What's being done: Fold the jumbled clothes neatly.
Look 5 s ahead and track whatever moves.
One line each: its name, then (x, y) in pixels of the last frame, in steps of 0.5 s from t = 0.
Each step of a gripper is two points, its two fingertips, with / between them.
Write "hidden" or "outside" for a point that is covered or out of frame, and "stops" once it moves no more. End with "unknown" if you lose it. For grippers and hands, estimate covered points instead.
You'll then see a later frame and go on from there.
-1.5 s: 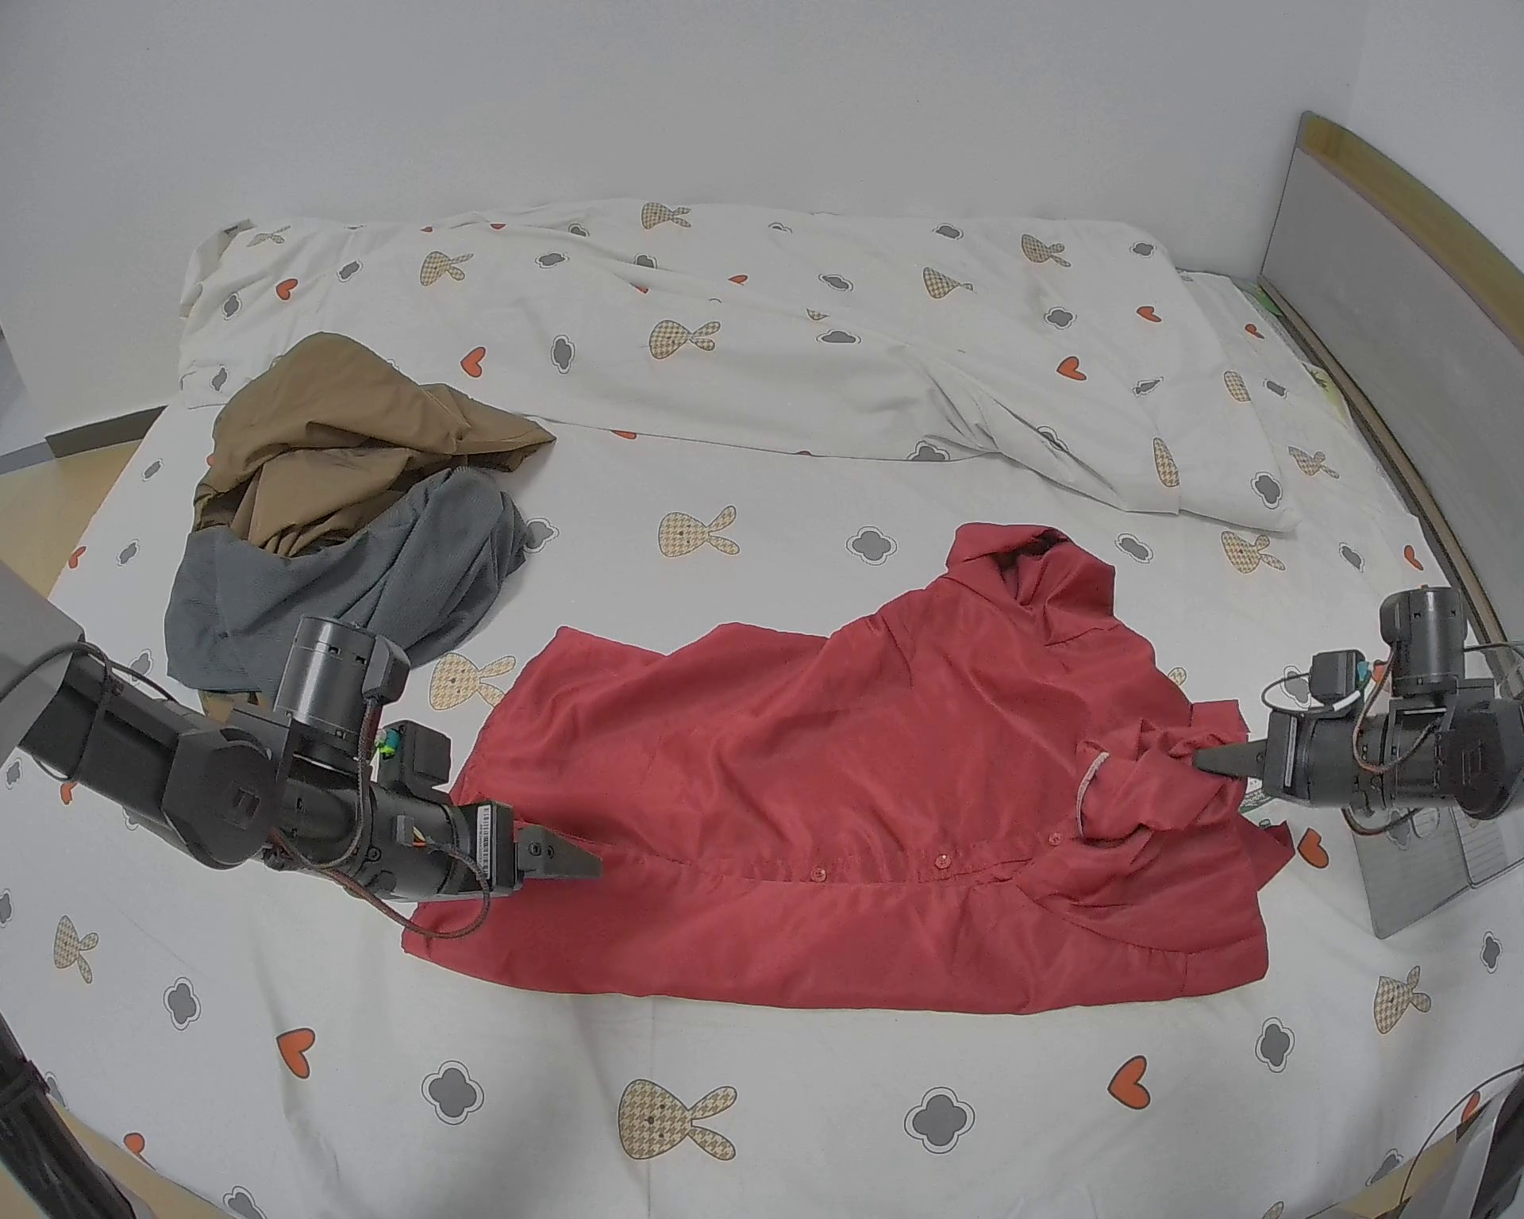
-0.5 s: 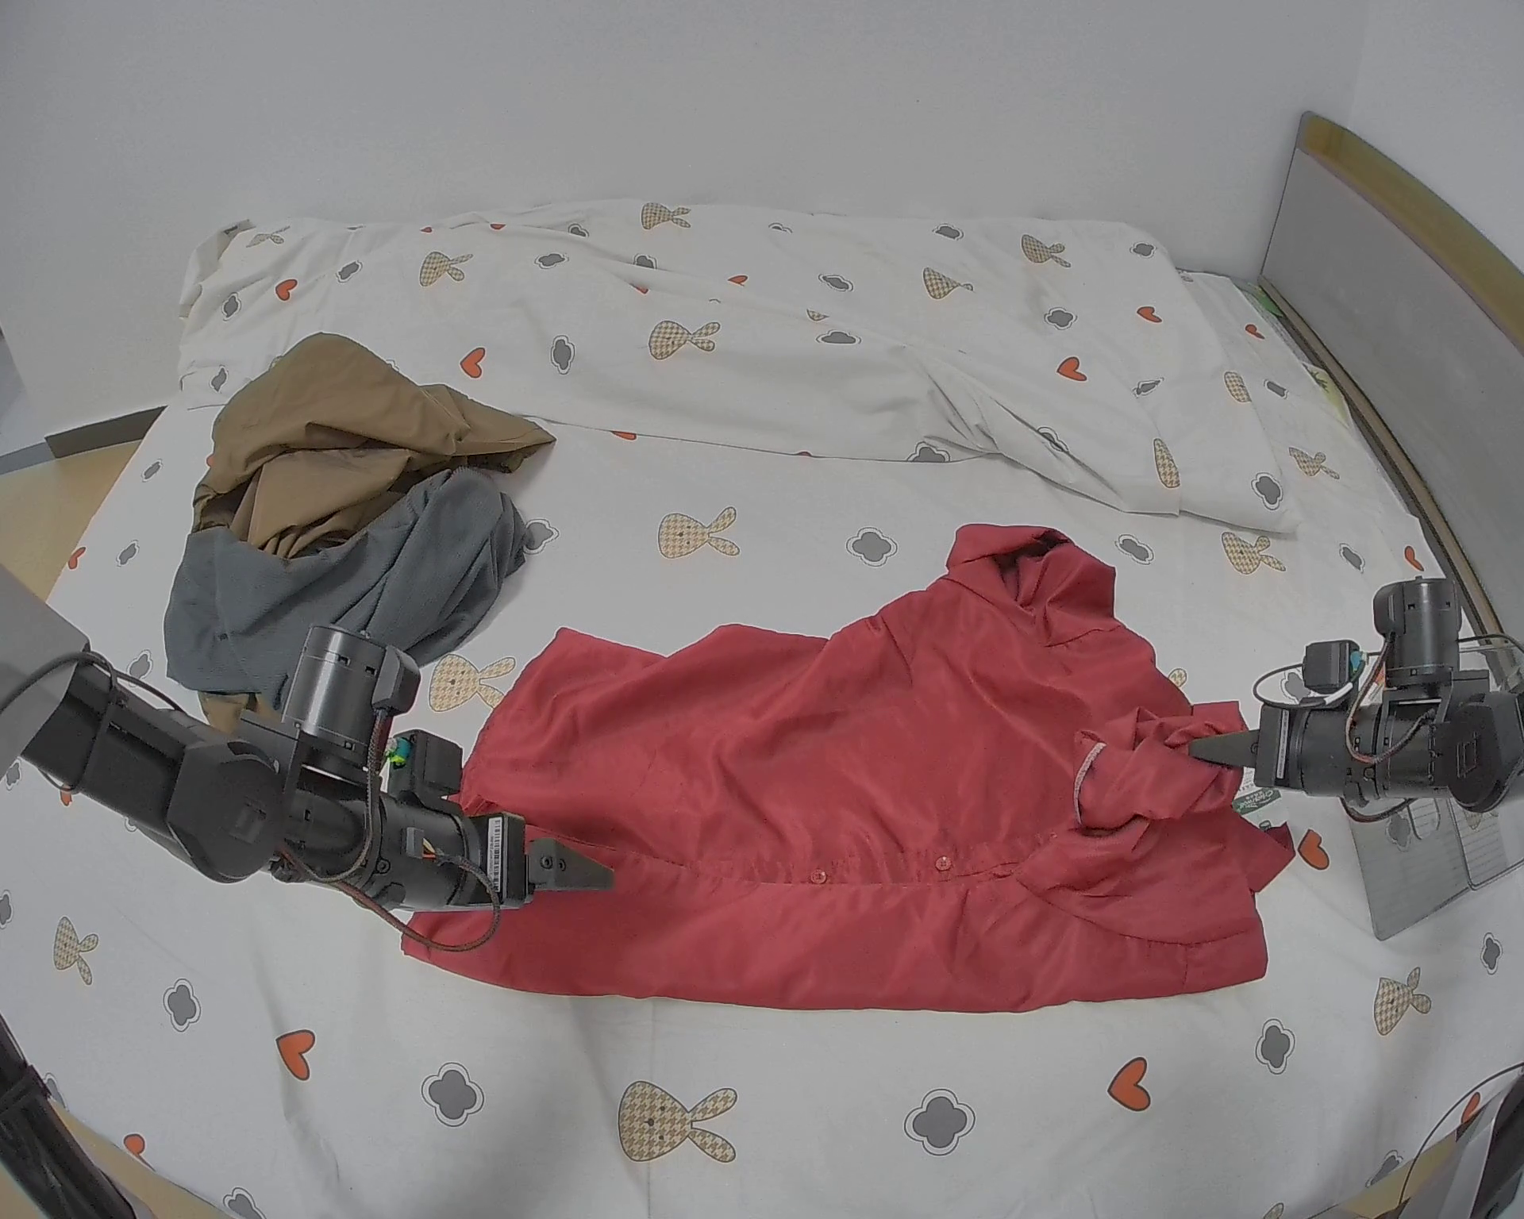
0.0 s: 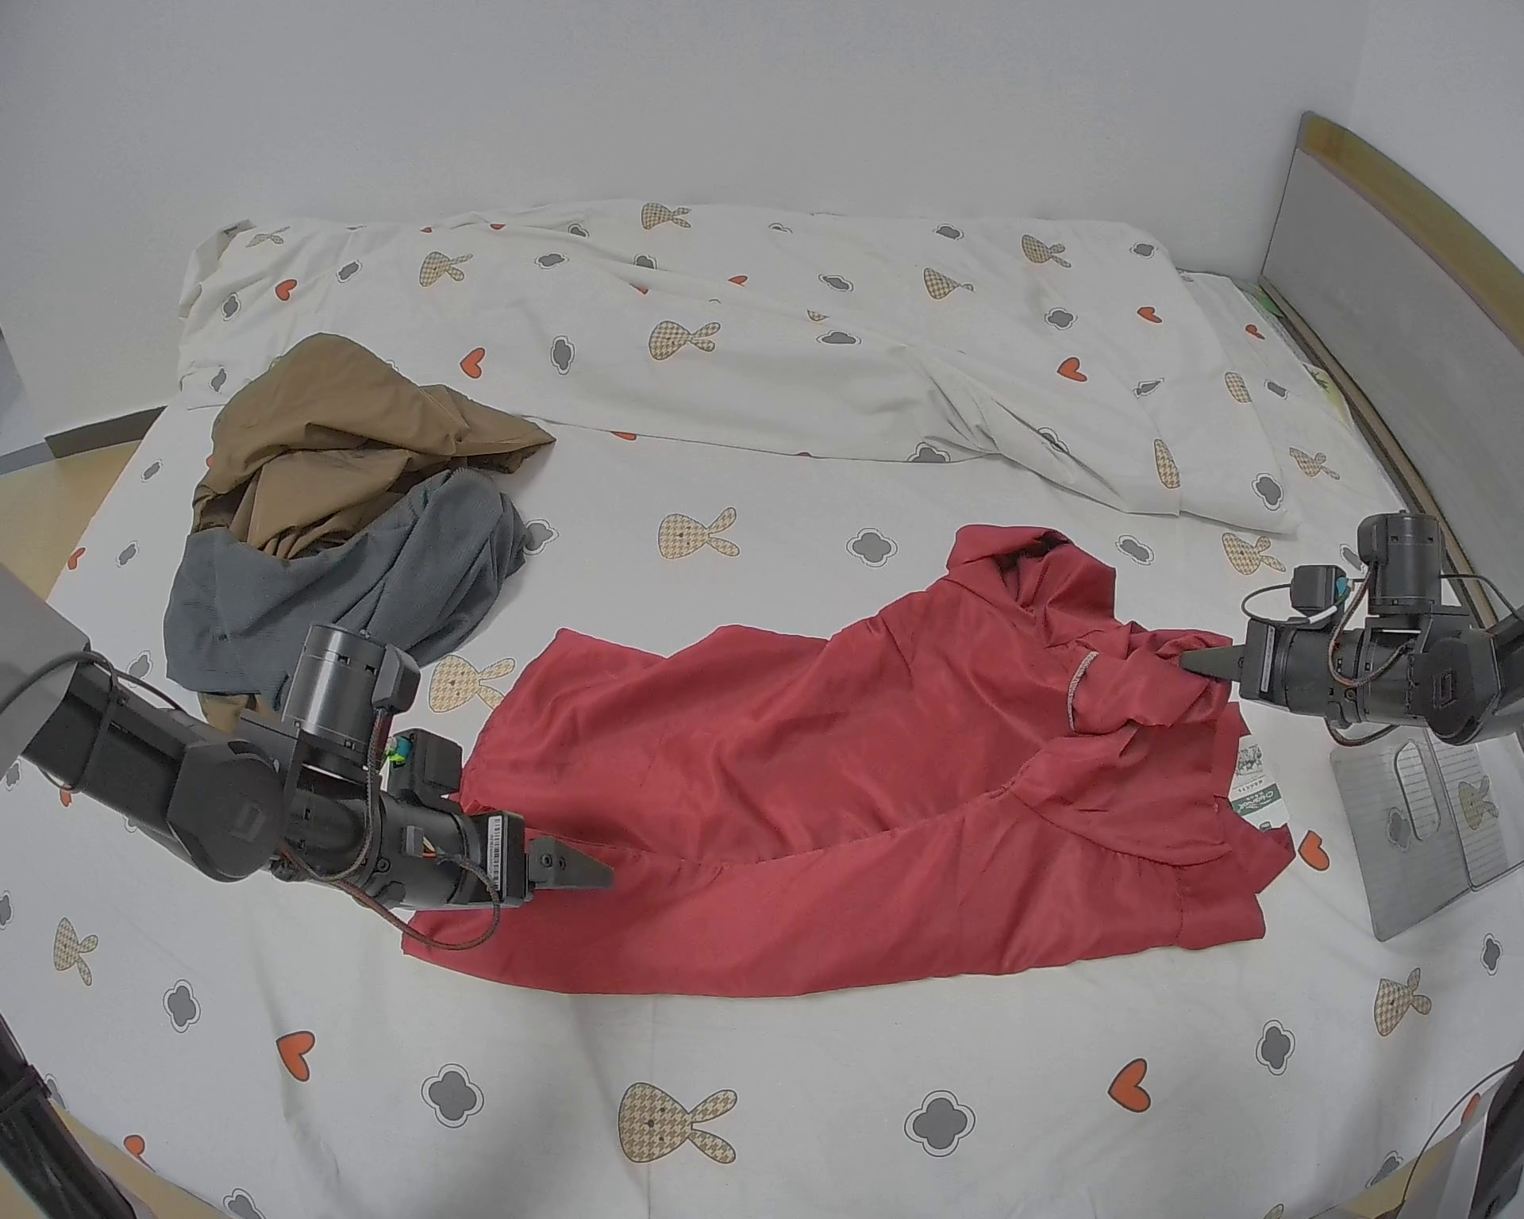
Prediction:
robot's left gripper: (510, 880)/(612, 871) (505, 871)/(603, 858) (491, 854)/(583, 850) (504, 848)/(593, 845) (535, 846)/(540, 846) (507, 810)/(511, 810) (499, 806)/(515, 804) (482, 802)/(575, 799) (548, 857)/(645, 861) (512, 859)/(605, 851) (503, 858)/(594, 848)
robot's right gripper: (1189, 651)/(1195, 653) (1184, 698)/(1190, 700) (1216, 704)/(1222, 705) (1223, 704)/(1229, 705) (1224, 703)/(1229, 705) (1225, 678)/(1231, 679) (1216, 677)/(1221, 679) (1204, 683)/(1210, 684) (1194, 695)/(1200, 696) (1190, 727)/(1195, 727) (1172, 793)/(1180, 792)

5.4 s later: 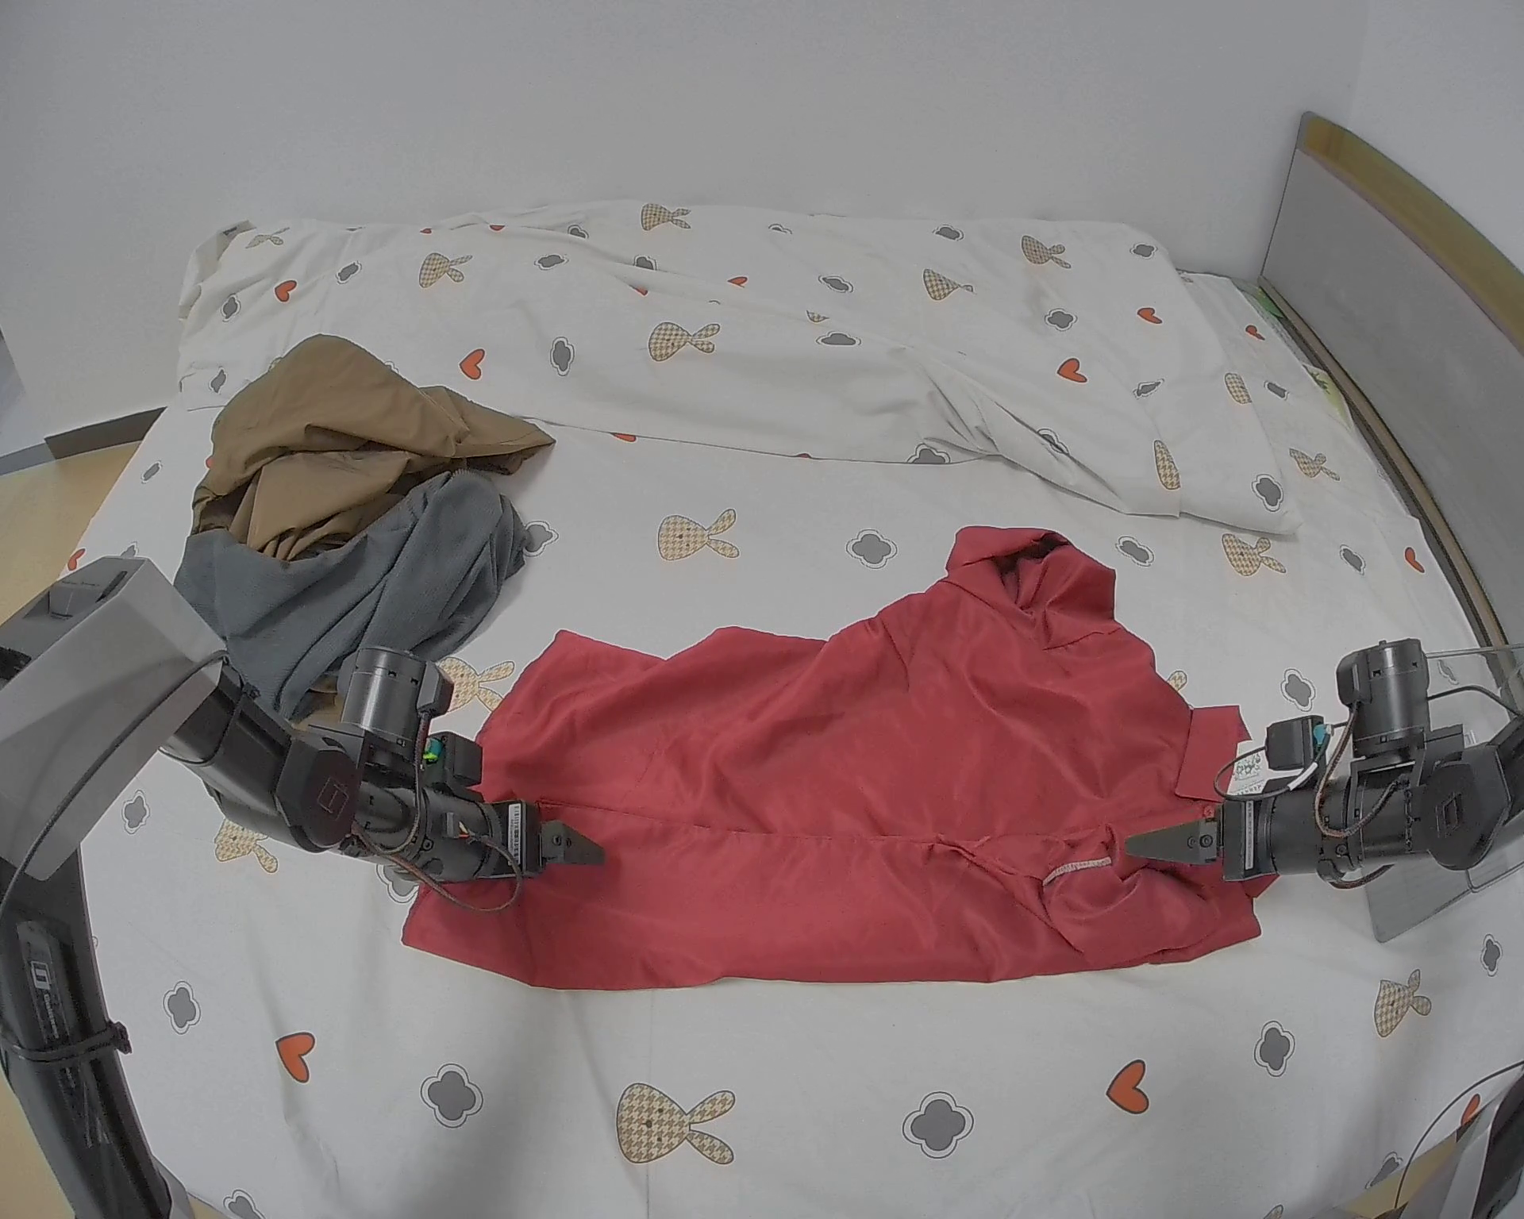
robot's left gripper: (502, 858)/(594, 849) (502, 859)/(594, 850) (502, 857)/(594, 848) (503, 858)/(595, 849) (503, 857)/(595, 848) (503, 857)/(595, 848) (503, 856)/(595, 847) (498, 851)/(589, 840) (491, 840)/(583, 829) (486, 806)/(583, 796) (443, 703)/(545, 676)
robot's right gripper: (1132, 834)/(1201, 826) (1139, 781)/(1204, 799) (1047, 864)/(1119, 882) (1047, 799)/(1116, 826) (1066, 780)/(1134, 809) (1092, 754)/(1158, 782) (1049, 780)/(1121, 801) (1038, 823)/(1114, 844) (1029, 851)/(1106, 871) (1072, 797)/(1148, 816) (1114, 735)/(1186, 759)

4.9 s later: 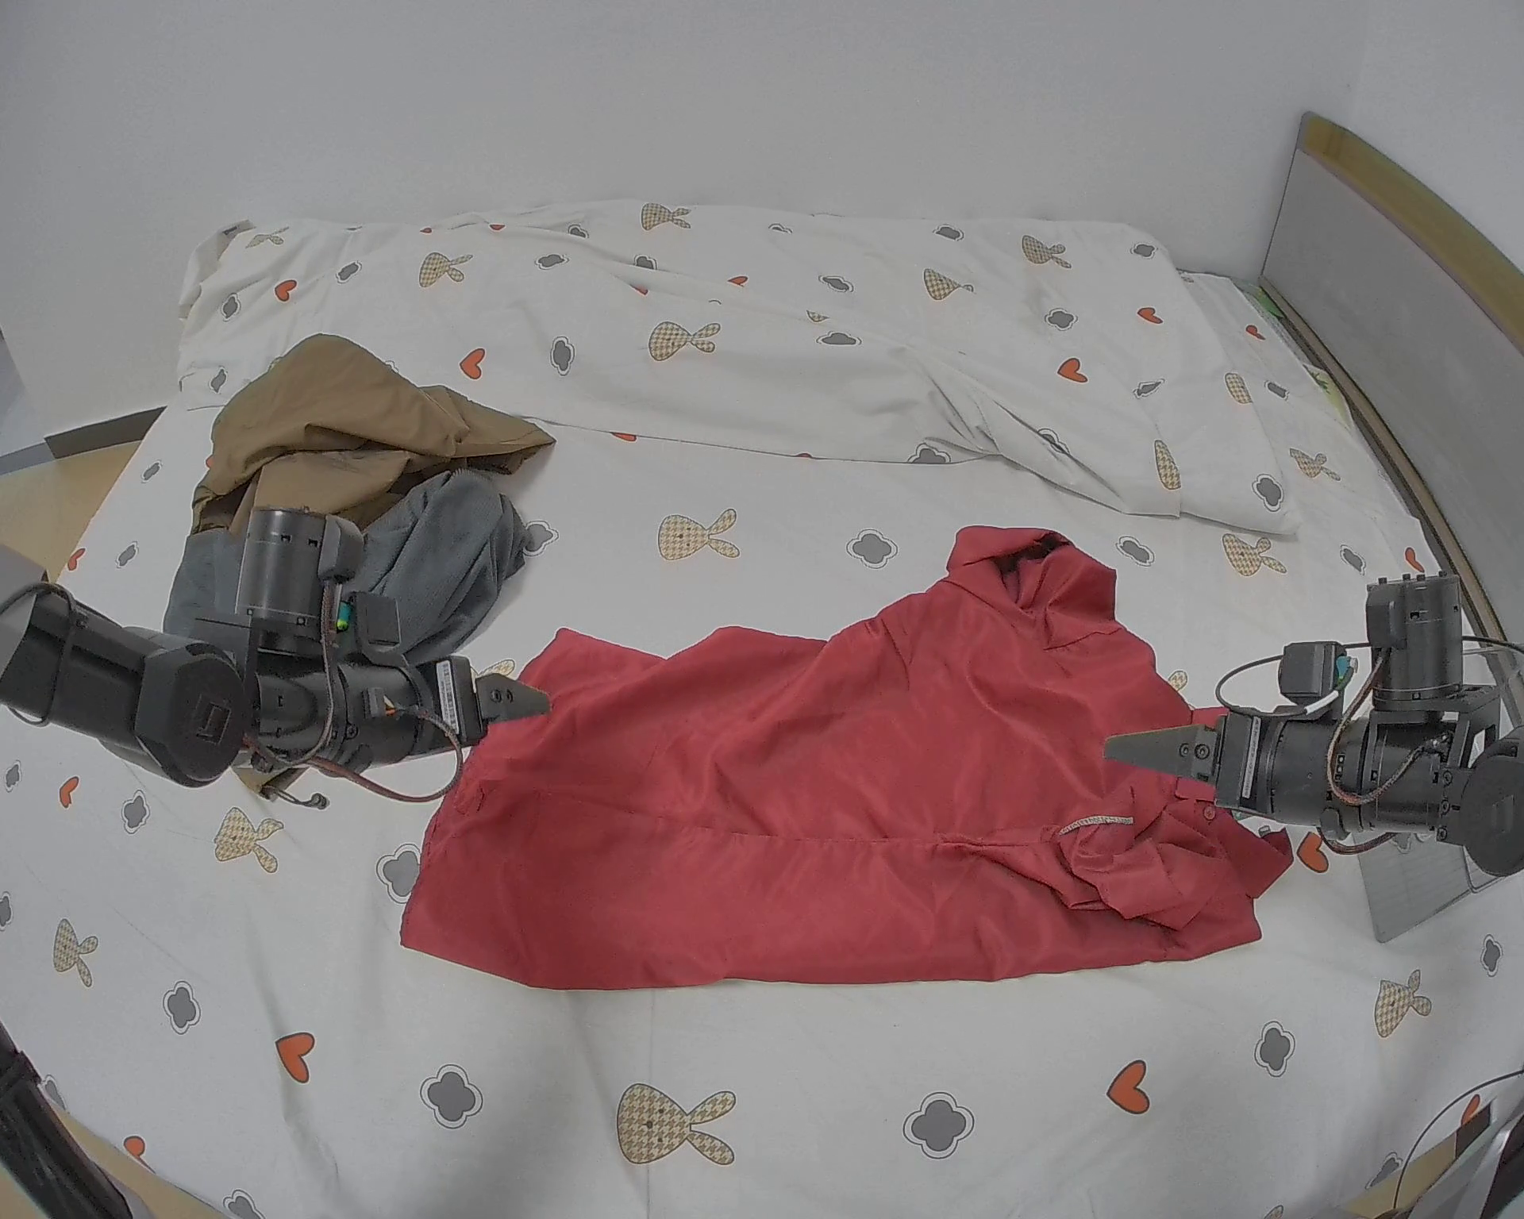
robot's left gripper: (447, 726)/(549, 700) (420, 633)/(524, 600) (347, 558)/(448, 502) (396, 667)/(499, 646) (431, 727)/(526, 711) (440, 820)/(550, 878) (485, 890)/(582, 976) (491, 899)/(586, 984) stops
robot's right gripper: (1112, 737)/(1184, 760) (1162, 729)/(1246, 755) (1227, 698)/(1307, 727) (1205, 626)/(1279, 659) (1139, 645)/(1212, 668) (1157, 899)/(1260, 840) (1126, 970)/(1226, 894) (1159, 964)/(1254, 897) (1145, 943)/(1239, 881) (1188, 896)/(1195, 891) (1192, 904)/(1200, 900)

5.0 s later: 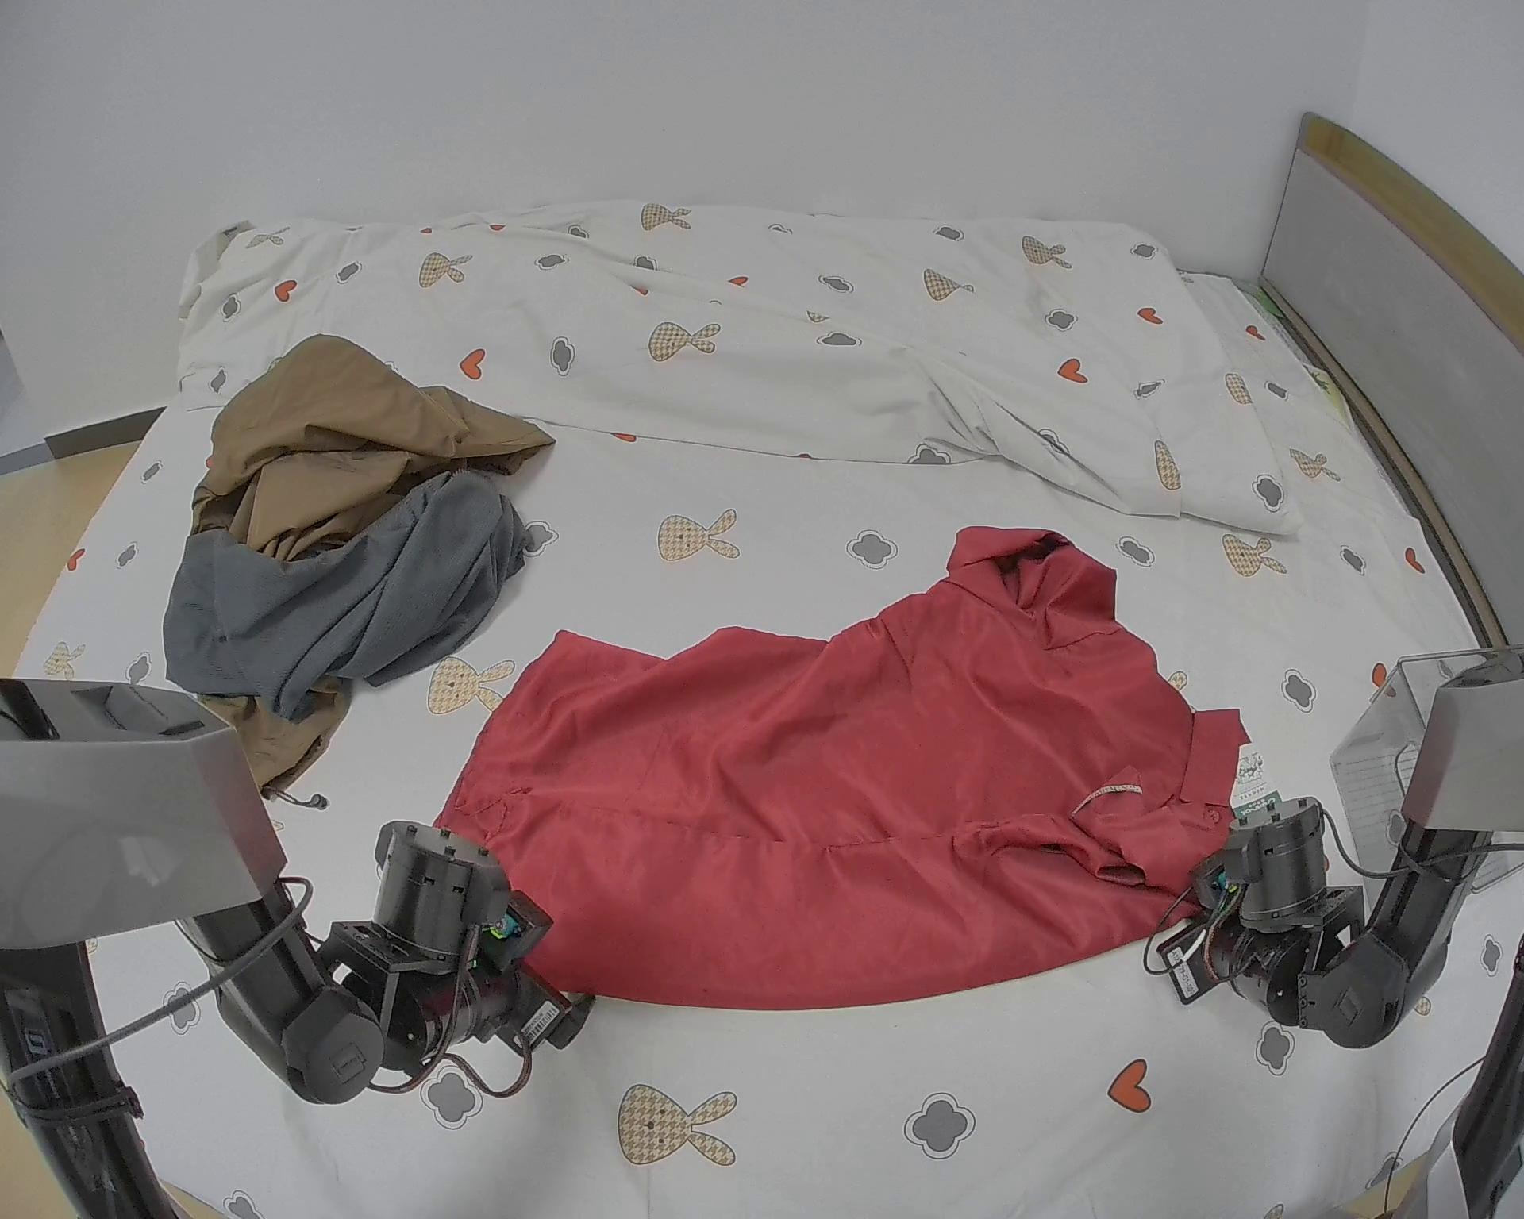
red shirt: (864, 800) (867, 798) (867, 839) (867, 877) (867, 897) stops
robot's left gripper: (495, 902)/(589, 987) (540, 929)/(548, 936) (503, 989)/(508, 993) (471, 1055)/(476, 1060) (476, 1078)/(480, 1083) (425, 1015)/(511, 1110) (401, 956)/(500, 1051) (469, 1038)/(566, 1131) (520, 939)/(563, 983) (489, 908)/(560, 931) (479, 932)/(549, 945)
robot's right gripper: (1192, 904)/(1200, 900) (1191, 905)/(1198, 900) (1194, 941)/(1202, 936) (1196, 1028)/(1204, 1022) (1186, 1067)/(1192, 1060) (1161, 1092)/(1236, 1012) (1144, 1088)/(1230, 995) (1134, 1118)/(1215, 1033) (1218, 860)/(1234, 878) (1221, 803)/(1236, 842) (1211, 812)/(1227, 851)

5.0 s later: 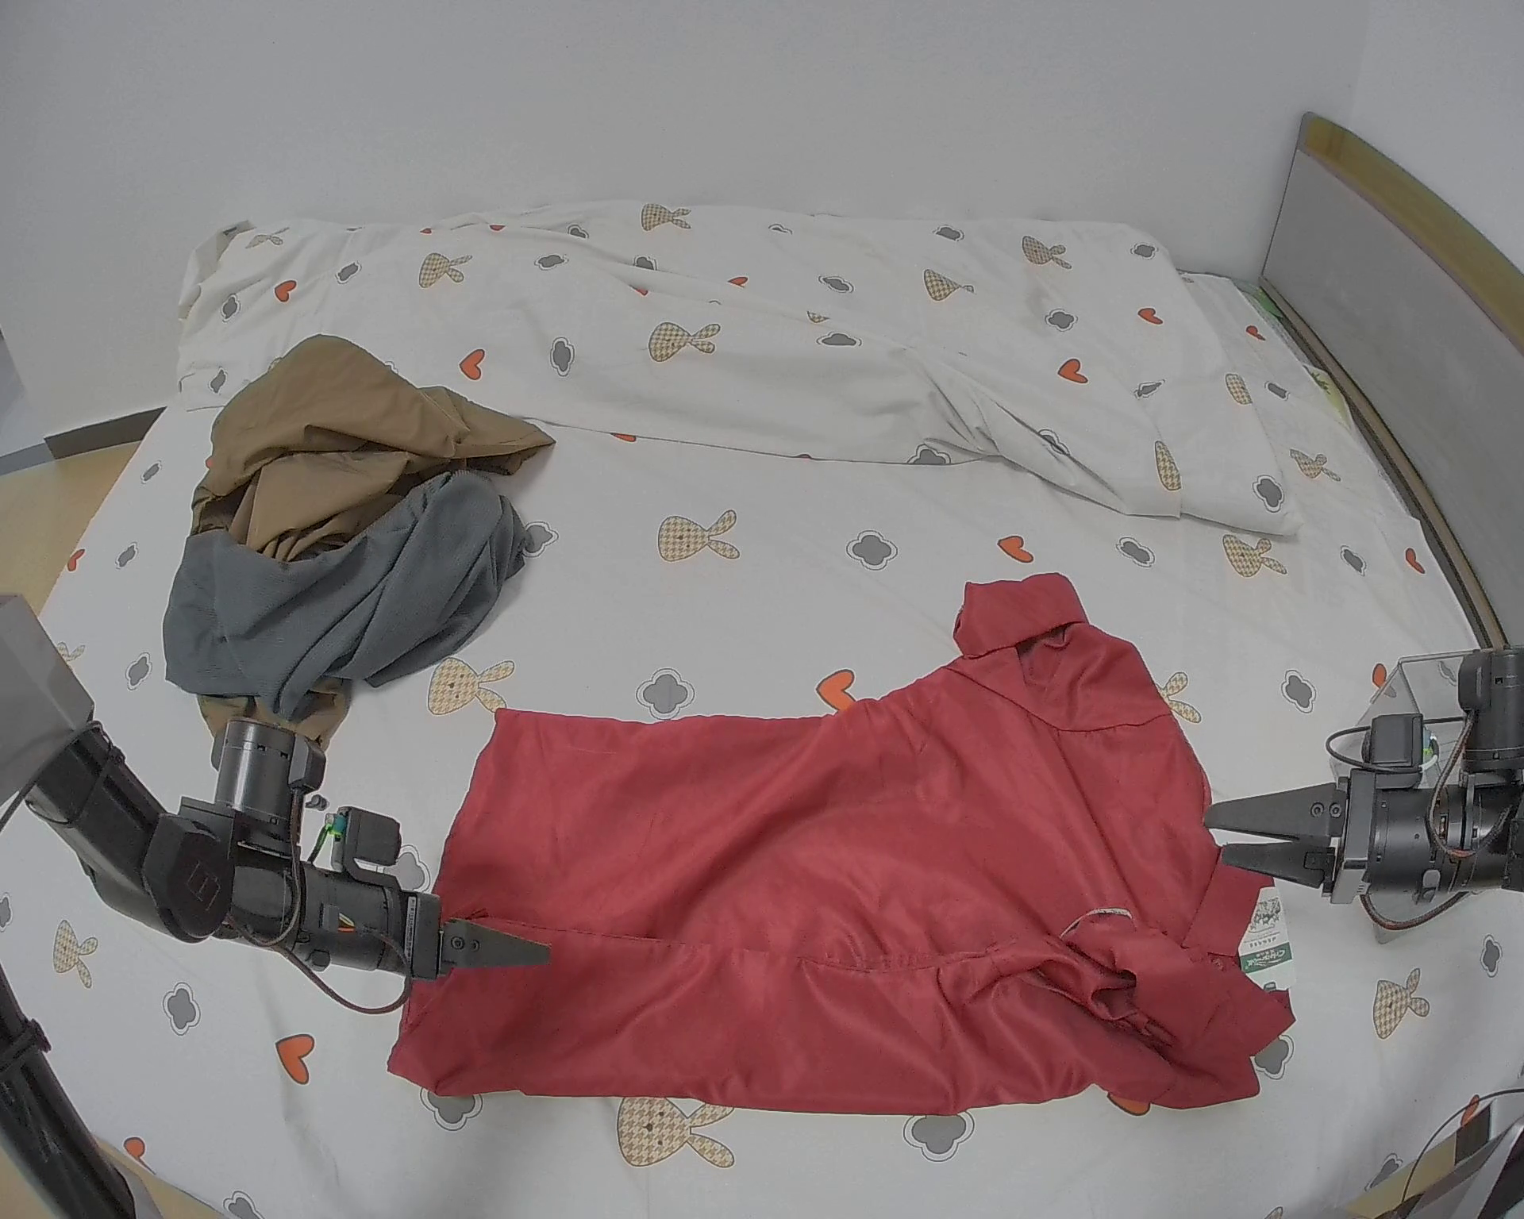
robot's left gripper: (479, 932)/(549, 945) (482, 937)/(552, 949) (480, 944)/(549, 956) (510, 958)/(514, 958) (475, 931)/(479, 931) (464, 924)/(470, 925) (407, 925)/(481, 935) (449, 955)/(473, 960) (434, 936)/(437, 937) (448, 944)/(452, 944) (452, 946)/(455, 947)
robot's right gripper: (1211, 812)/(1227, 851) (1210, 813)/(1226, 852) (1208, 815)/(1225, 855) (1209, 813)/(1225, 853) (1204, 814)/(1222, 855) (1200, 817)/(1218, 859) (1198, 819)/(1217, 861) (1195, 822)/(1215, 864) (1193, 827)/(1245, 867) (1173, 938)/(1234, 946) (1142, 962)/(1204, 968)

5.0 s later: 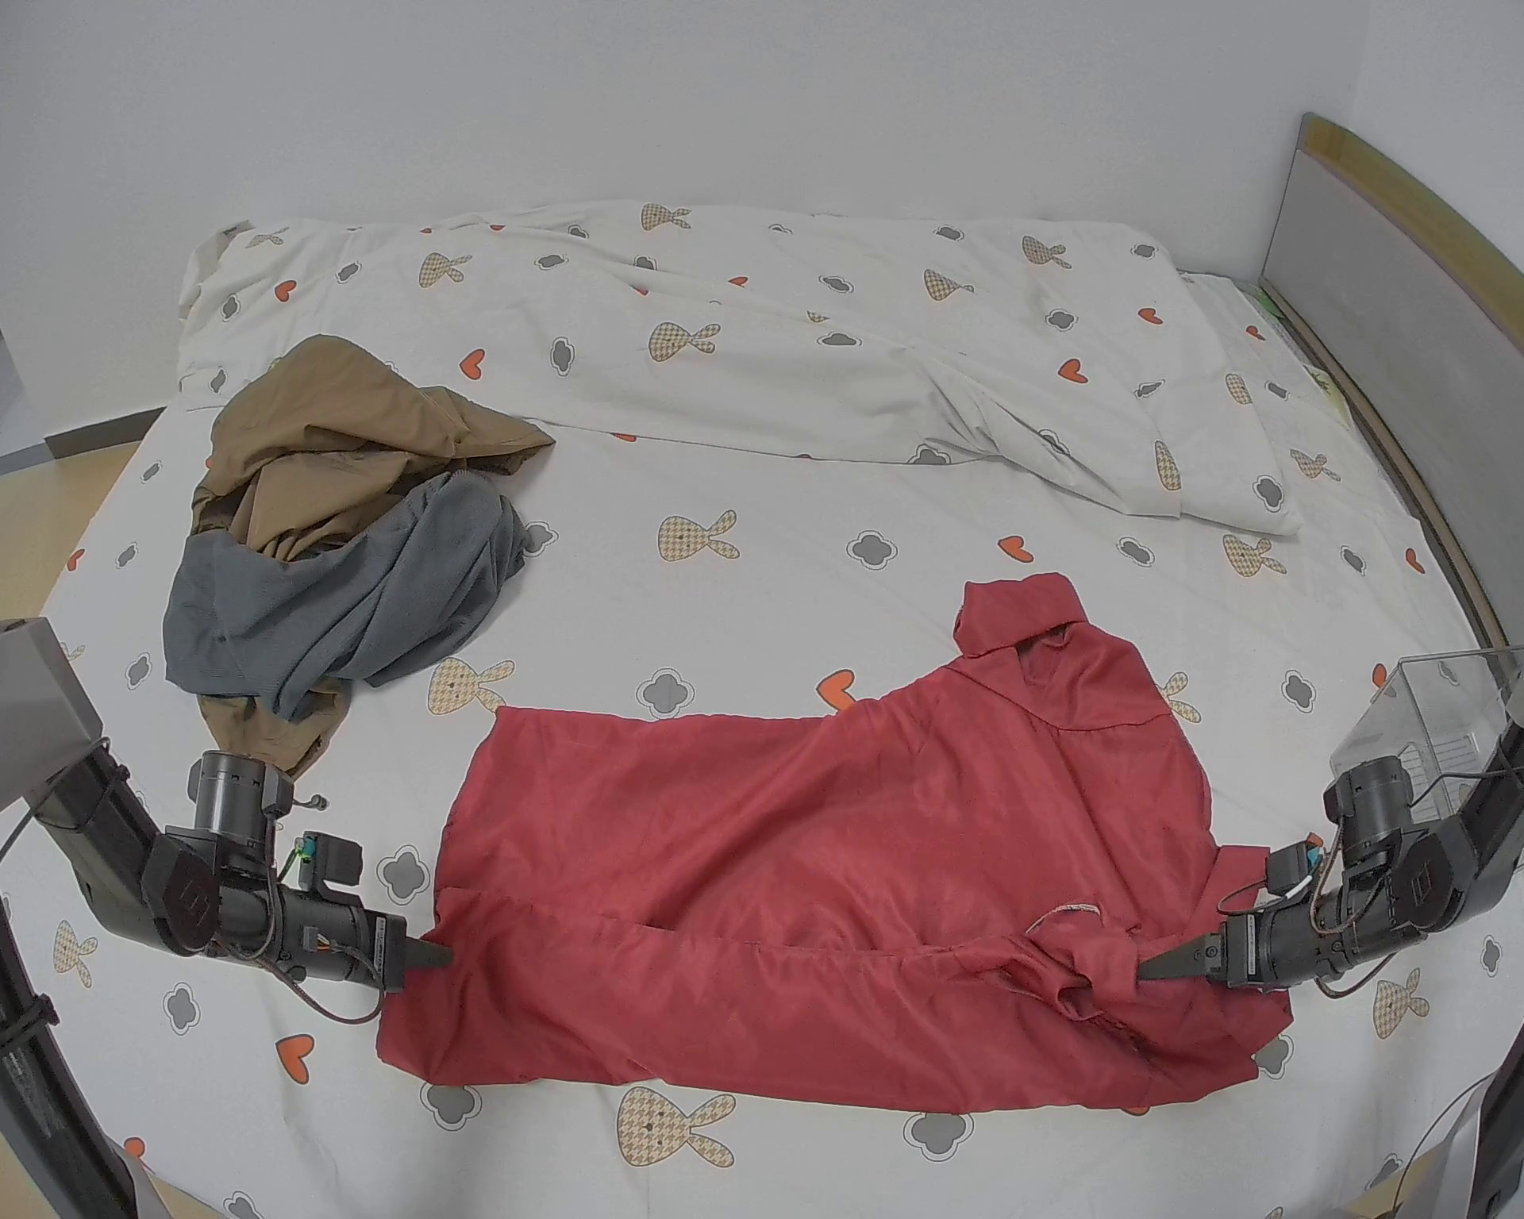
robot's left gripper: (452, 946)/(455, 947) (453, 952)/(457, 953) (456, 954)/(459, 955) (447, 952)/(469, 957) (387, 904)/(461, 918) (359, 815)/(436, 791) (428, 751)/(500, 726) (463, 746)/(521, 750) (466, 769)/(523, 775) (461, 810)/(520, 824) (432, 872)/(493, 894)
robot's right gripper: (1142, 962)/(1204, 968) (1163, 967)/(1173, 968) (1220, 919)/(1225, 921) (1215, 929)/(1219, 930) (1223, 878)/(1271, 895) (1251, 722)/(1303, 739) (1172, 615)/(1237, 662) (1172, 641)/(1237, 687) (1158, 644)/(1225, 687) (1119, 618)/(1188, 656) (1092, 576)/(1167, 585)

